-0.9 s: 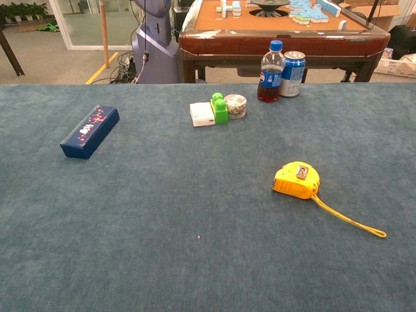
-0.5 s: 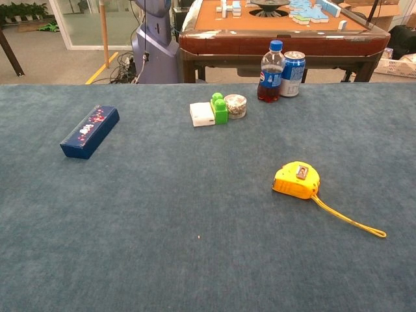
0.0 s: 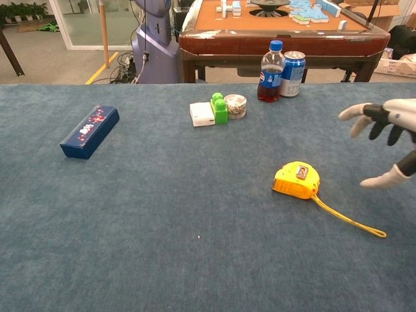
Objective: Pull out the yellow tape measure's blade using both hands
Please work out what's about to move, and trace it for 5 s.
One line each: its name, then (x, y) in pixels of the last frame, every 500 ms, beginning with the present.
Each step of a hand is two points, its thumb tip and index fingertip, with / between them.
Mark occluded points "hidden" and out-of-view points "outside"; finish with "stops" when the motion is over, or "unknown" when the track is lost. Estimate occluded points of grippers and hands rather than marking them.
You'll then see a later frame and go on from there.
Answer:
yellow tape measure: (296, 181) (296, 181) (298, 179) (297, 178) (289, 174) (253, 144) (212, 115) (188, 108) (172, 109) (166, 114) (162, 114)
left robot hand: outside outside outside outside outside (0, 111)/(10, 60) (50, 110)/(59, 58) (92, 106)/(94, 59) (122, 109)/(118, 66) (136, 109)/(129, 68) (140, 109)/(131, 69)
right robot hand: (361, 184)/(339, 118) (301, 192)/(282, 135) (303, 193)/(283, 143) (301, 193)/(283, 153) (292, 189)/(277, 158) (257, 157)/(243, 127) (217, 128)/(207, 98) (190, 121)/(187, 91) (172, 122)/(175, 92) (164, 125)/(169, 97) (158, 125)/(164, 97)

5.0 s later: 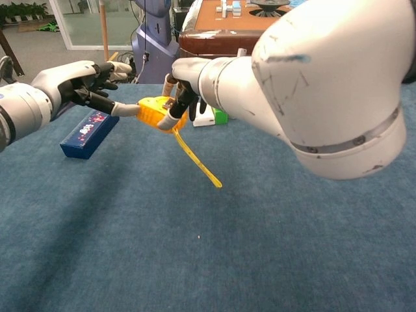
yellow tape measure: (162, 114) (159, 117) (160, 117) (163, 116) (165, 116) (166, 115) (168, 116) (171, 117) (176, 119) (195, 124) (224, 131)
left robot hand: (140, 109)/(131, 69) (141, 111)/(131, 71) (137, 111)/(128, 73) (129, 106)/(117, 69) (119, 104)/(114, 77) (110, 101)/(112, 88) (107, 99)/(109, 95) (107, 100)/(107, 96) (104, 101)/(104, 98) (89, 102)/(89, 98) (76, 104)/(76, 100)
right robot hand: (158, 125)/(164, 97) (155, 129)/(161, 100) (156, 128)/(162, 101) (158, 127)/(164, 100) (161, 126)/(166, 99) (162, 125)/(168, 98) (164, 126)/(170, 99) (167, 128)/(173, 100) (173, 130)/(177, 102) (195, 135)/(194, 107) (226, 143)/(219, 113)

